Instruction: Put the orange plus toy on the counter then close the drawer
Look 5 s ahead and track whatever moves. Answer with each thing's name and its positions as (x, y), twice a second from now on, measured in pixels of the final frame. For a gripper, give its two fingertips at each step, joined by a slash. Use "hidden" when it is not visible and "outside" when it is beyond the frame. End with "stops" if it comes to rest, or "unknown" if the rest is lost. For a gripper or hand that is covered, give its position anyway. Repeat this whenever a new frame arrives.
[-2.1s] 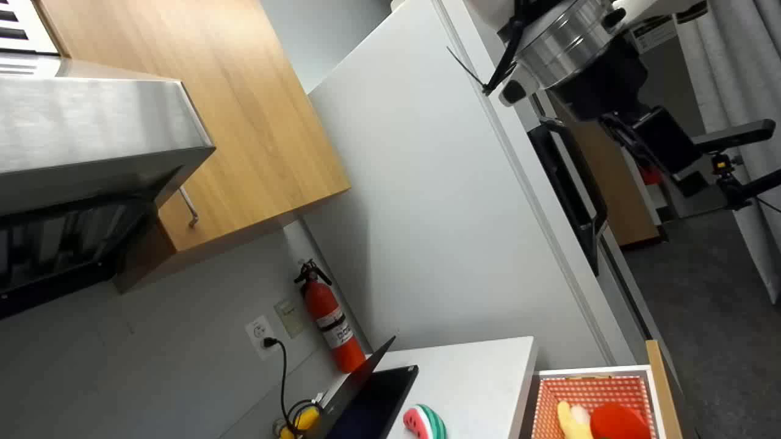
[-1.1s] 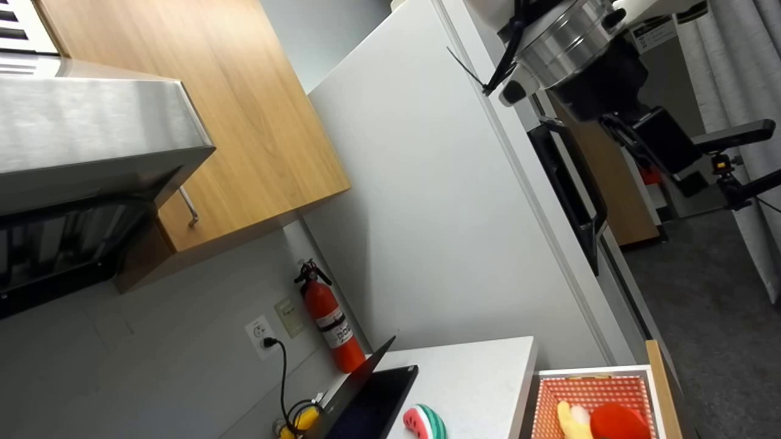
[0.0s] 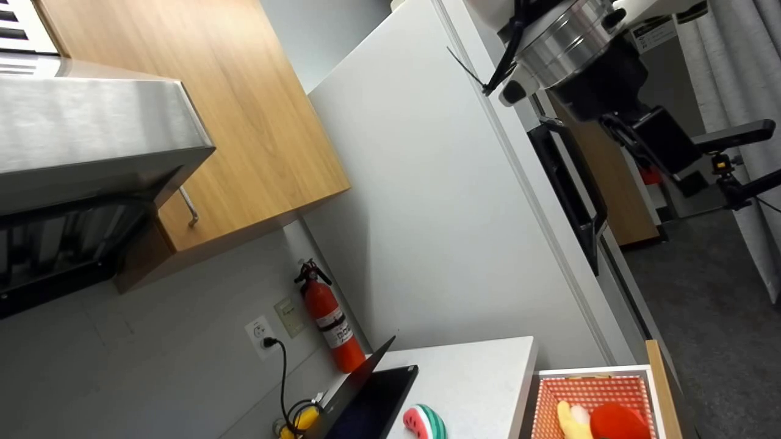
gripper: (649, 162)/(689, 187) (566, 171)/(587, 196) (509, 197)/(517, 223) (508, 196)/(515, 221) (511, 201)/(518, 227) (523, 236)/(520, 272) (560, 284)/(547, 329) (589, 314)/(571, 362) (590, 315)/(568, 359) (591, 328)/(568, 370) (587, 344)/(563, 385)

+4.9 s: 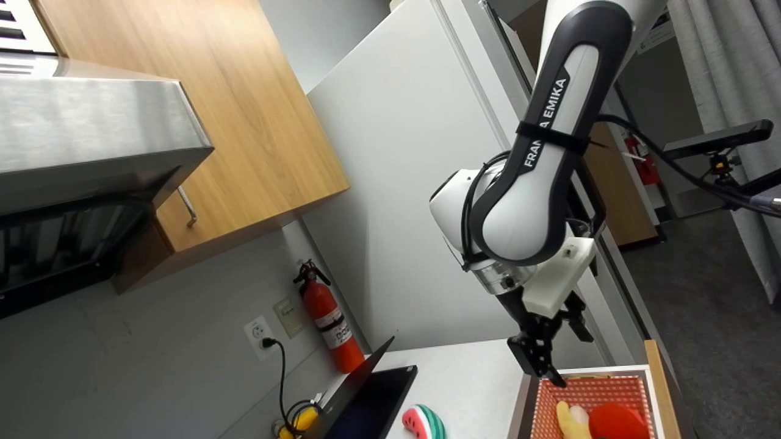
orange plush fruit toy: (620, 428) (620, 428) (620, 428) (620, 428) (620, 428) (620, 428) (620, 429) (617, 434) (599, 428) (563, 397) (516, 351)
gripper: (587, 342)/(562, 383) (591, 363)/(567, 405) (603, 377)/(581, 421) (617, 387)/(595, 432) (616, 390)/(595, 436) (615, 398)/outside (621, 411)/outside (621, 429)/outside (602, 426)/(598, 435) (565, 381)/(561, 389) (514, 337)/(511, 344)

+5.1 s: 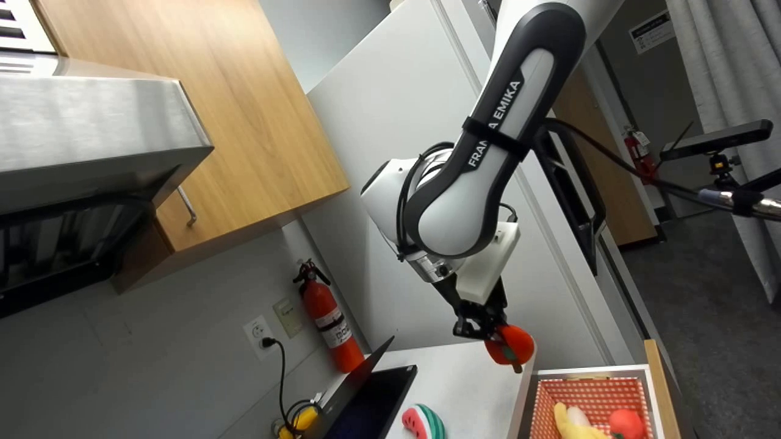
orange plush fruit toy: (510, 345) (476, 349) (461, 360) (460, 372) (466, 382) stops
gripper: (508, 334)/(504, 341) (475, 336)/(471, 343) (461, 347)/(455, 360) (465, 337)/(447, 374) (470, 337)/(450, 380) (478, 353)/(459, 401) (506, 359)/(488, 413) (557, 364)/(545, 425) (608, 391)/outside outside outside

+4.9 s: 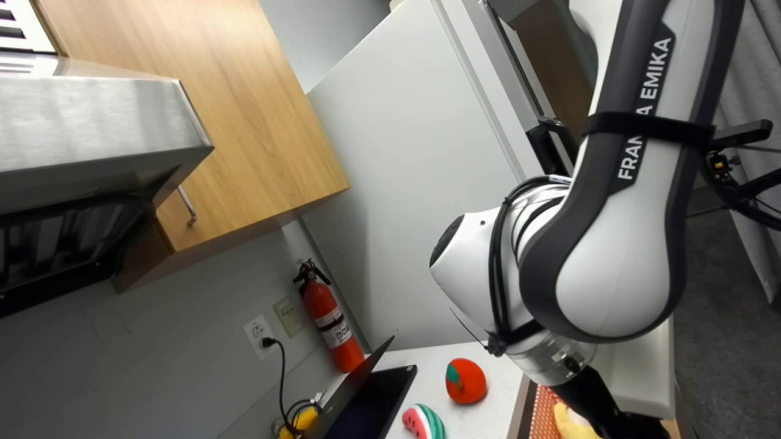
white drawer with wooden front: (600, 410) (600, 410) (600, 410) (598, 410) (591, 411) (578, 412) (567, 413) (560, 413) stops
gripper: outside outside outside outside outside outside outside outside (571, 438)/(571, 438) (577, 436)/(576, 436) outside

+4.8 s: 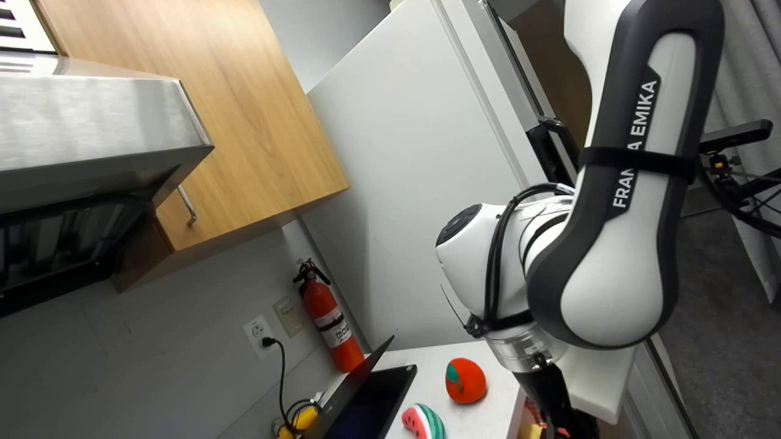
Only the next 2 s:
white drawer with wooden front: (554, 413) (554, 413) (536, 421) hidden hidden

